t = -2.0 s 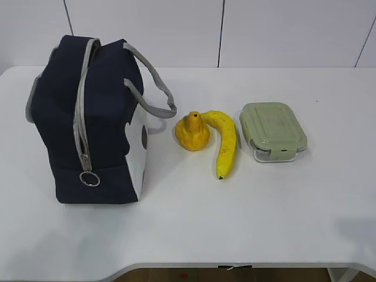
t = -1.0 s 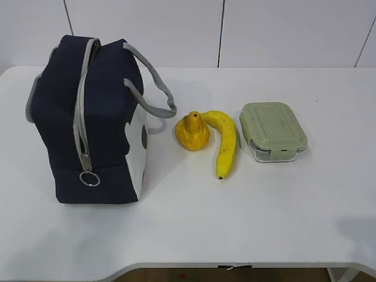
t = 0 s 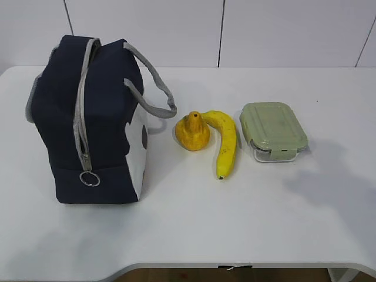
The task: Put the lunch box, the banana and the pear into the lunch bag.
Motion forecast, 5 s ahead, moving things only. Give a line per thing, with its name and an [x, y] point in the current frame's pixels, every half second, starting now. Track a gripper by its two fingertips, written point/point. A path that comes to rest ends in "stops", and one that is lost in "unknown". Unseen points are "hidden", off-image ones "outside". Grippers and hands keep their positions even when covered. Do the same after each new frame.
robot's right gripper: outside [364, 124]/outside [333, 105]/[361, 106] [316, 80]/[335, 90] [325, 82]/[341, 95] [320, 92]/[335, 104] [312, 91]/[329, 107] [306, 93]/[321, 108] [302, 102]/[317, 118] [295, 110]/[310, 127] [280, 118]/[294, 134]

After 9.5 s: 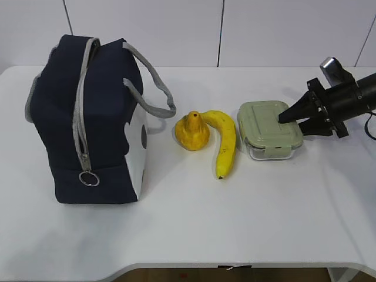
lunch box with green lid: [270, 130] [268, 130] [267, 130] [269, 121] [272, 111] [277, 91] [275, 65] [239, 55] [203, 45] [183, 36] [154, 32]
robot's left gripper: outside outside outside outside outside outside outside outside [11, 78]/[31, 74] [43, 91]/[59, 88] [48, 74]/[50, 74]
robot's right gripper: [283, 122]/[292, 133] [283, 121]/[292, 132] [277, 120]/[287, 130] [280, 111]/[290, 121] [284, 99]/[294, 110] [290, 79]/[300, 91] [288, 52]/[297, 66] [237, 50]/[248, 64] [217, 31]/[226, 49] [211, 15]/[219, 36] [160, 21]/[172, 43]

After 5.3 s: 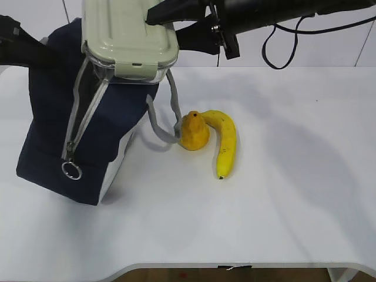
navy lunch bag: [84, 116] [63, 103] [78, 112] [79, 113] [79, 115] [80, 117] [81, 117] [81, 118] [78, 118] stops
lunch box with green lid: [130, 33] [134, 82] [105, 86] [106, 93] [107, 101] [108, 107] [107, 114] [104, 119] [101, 121] stops
yellow pear: [193, 132] [193, 132] [193, 132] [194, 130] [196, 129] [199, 127] stops
robot's left gripper: [51, 59]/[52, 59] [44, 41]/[45, 41] [60, 52]/[61, 52] [75, 69]/[76, 69] [77, 73]/[78, 73] [77, 73]/[78, 73] [77, 75]/[78, 74] [54, 74]/[55, 74] [30, 80]/[30, 80] [25, 89]/[26, 89] [25, 90]/[26, 89]
robot's right gripper: [150, 20]/[163, 41] [151, 72]/[163, 88] [118, 74]/[131, 90] [114, 78]/[126, 92] [116, 92]/[127, 104] [119, 103]/[133, 115] [116, 100]/[133, 117] [149, 73]/[164, 90] [189, 73]/[211, 77] [218, 86]/[242, 87] [228, 116]/[253, 117]

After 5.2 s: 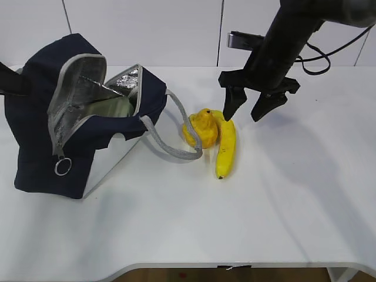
yellow banana: [225, 139] [225, 139] [226, 140] [228, 141] [230, 142] [219, 102] [207, 62] [174, 51] [128, 98] [109, 98] [105, 93]
robot's left gripper: [25, 90]/[26, 89] [25, 90]/[25, 89] [25, 90]/[25, 89] [25, 90]/[25, 89] [25, 90]/[25, 89] [25, 90]/[26, 90] [25, 86]/[26, 86] [26, 72]/[27, 72] [27, 69]/[28, 69] [31, 68]/[31, 68] [32, 69]/[33, 69]
robot's right gripper: [227, 117]/[252, 117] [219, 133]/[244, 133] [221, 144]/[242, 143] [221, 145]/[240, 144] [225, 144]/[238, 143] [230, 107]/[242, 105] [207, 70]/[220, 72] [173, 63]/[187, 68] [131, 105]/[146, 110] [108, 107]/[122, 115] [99, 85]/[112, 95]

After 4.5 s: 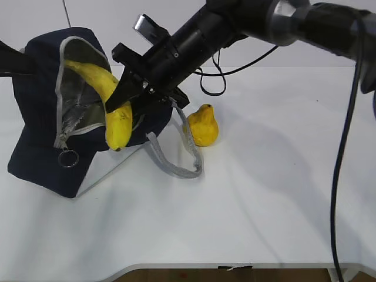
yellow banana: [109, 98] [105, 93] [102, 89] [98, 87] [96, 96] [94, 100] stops
robot's left gripper: [30, 68]/[31, 68] [32, 69]/[33, 69] [32, 70]/[33, 69] [32, 69]/[32, 68] [32, 68]/[33, 67] [19, 81]/[20, 80] [14, 83]/[15, 82] stops
robot's right gripper: [110, 107]/[123, 115] [99, 85]/[112, 95] [81, 78]/[107, 98] [87, 73]/[116, 88] [90, 68]/[120, 81] [109, 48]/[137, 56] [177, 66]/[203, 62] [204, 97]/[228, 88] [196, 109]/[218, 100] [194, 121]/[215, 112] [195, 123]/[212, 116]

